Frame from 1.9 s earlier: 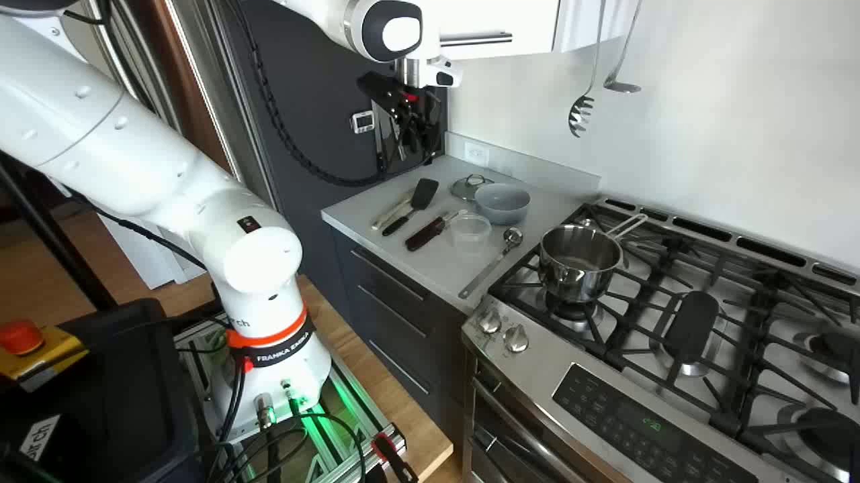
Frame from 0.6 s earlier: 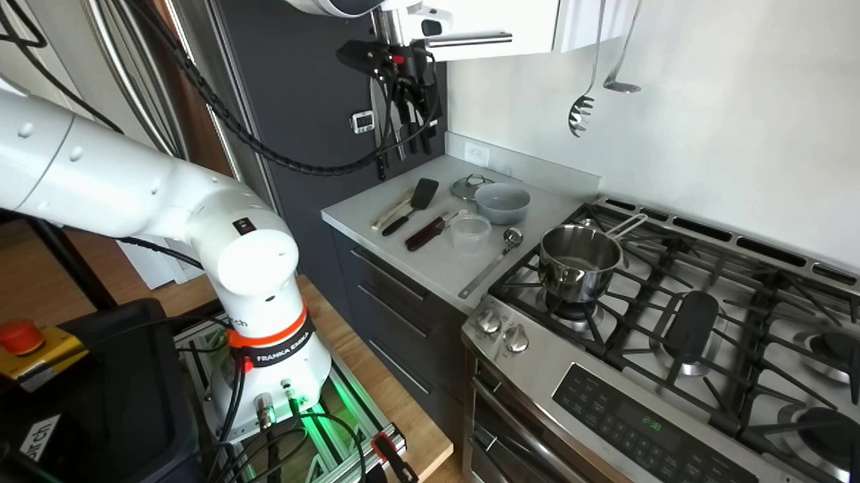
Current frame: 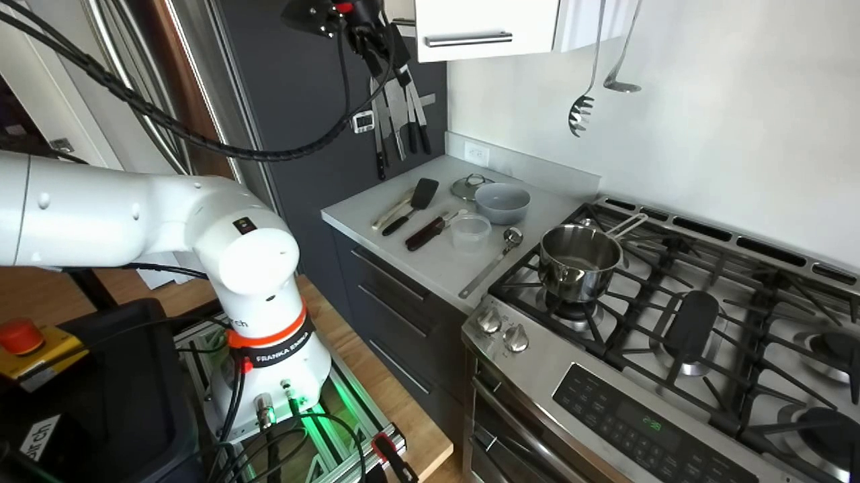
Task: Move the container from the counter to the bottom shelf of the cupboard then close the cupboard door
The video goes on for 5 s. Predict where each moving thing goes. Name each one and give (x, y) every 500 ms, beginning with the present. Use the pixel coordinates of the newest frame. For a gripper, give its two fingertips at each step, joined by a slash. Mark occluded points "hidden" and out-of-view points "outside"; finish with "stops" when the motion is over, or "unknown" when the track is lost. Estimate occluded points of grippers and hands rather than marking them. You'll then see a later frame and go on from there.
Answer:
white cupboard door: (486, 26) (486, 26) (486, 26) (486, 26) (487, 26) (491, 27) (501, 29) (510, 30) stops
gripper: (409, 85)/(383, 77) (405, 42)/(380, 36) (411, 24)/(387, 19) outside outside outside outside (481, 0)/(461, 6) (452, 59)/(436, 58) (418, 96)/(399, 83) (411, 113)/(391, 97)

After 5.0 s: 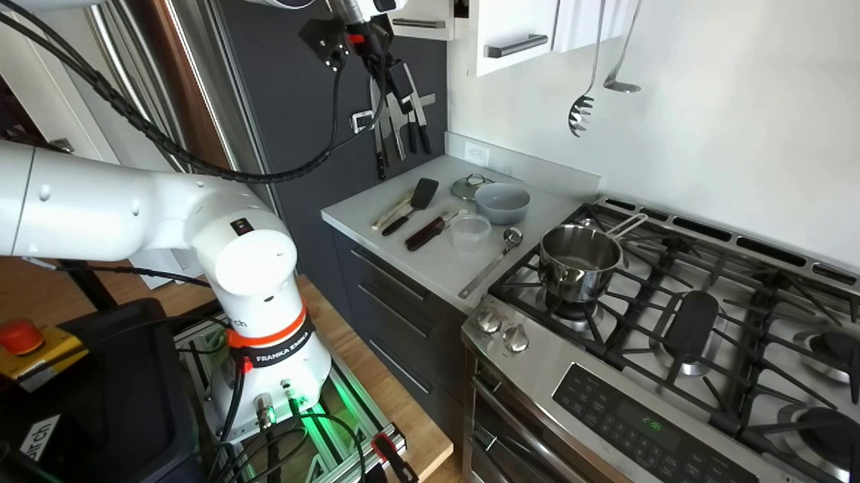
gripper: (411, 113)/(391, 97) (411, 119)/(393, 104) (420, 146)/(406, 130) (431, 168)/(420, 151) (433, 171)/(423, 153) (445, 196)/(440, 177) (455, 212)/(453, 192) (459, 229)/(459, 208) (463, 237)/(465, 219) (465, 235)/(466, 229) (464, 238)/(466, 227)

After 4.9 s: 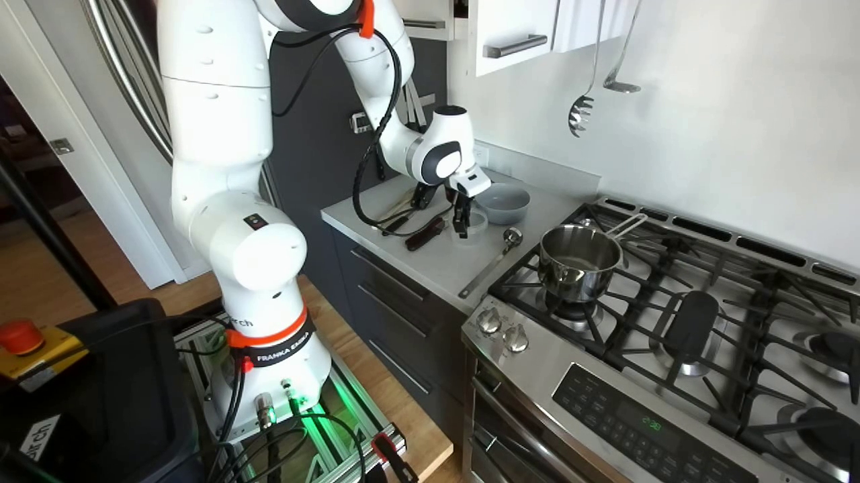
clear plastic container: (469, 228) (468, 211) (467, 194) (464, 173) (456, 158) (459, 130) (466, 89) (467, 62) (464, 33) hidden hidden
gripper: (464, 237)/(466, 227) (466, 233)/(466, 231) (466, 217)/(466, 216) (461, 183)/(461, 182) (452, 162)/(452, 162) (457, 145)/(457, 144) (465, 98)/(465, 97) (464, 67)/(464, 66) (464, 47)/(463, 46) outside outside

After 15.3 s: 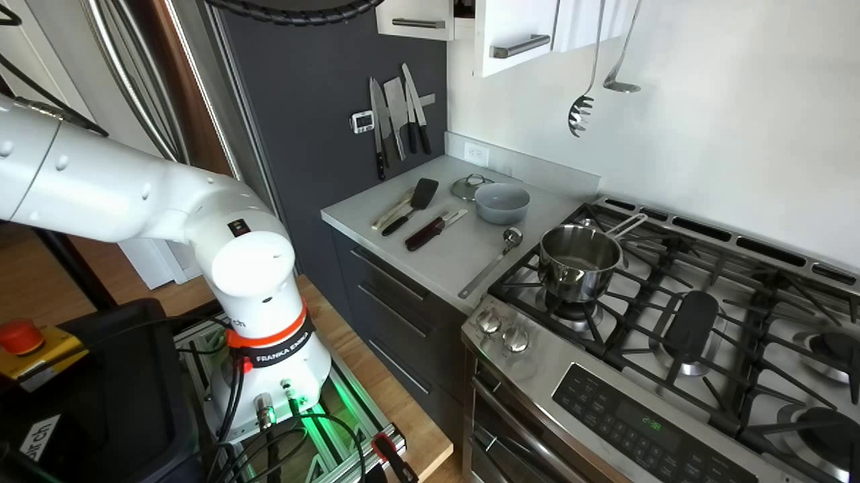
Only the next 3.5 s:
white cupboard door: (516, 31) (511, 31) (500, 29) (489, 27) (485, 25) (487, 23) (494, 22) (499, 21)

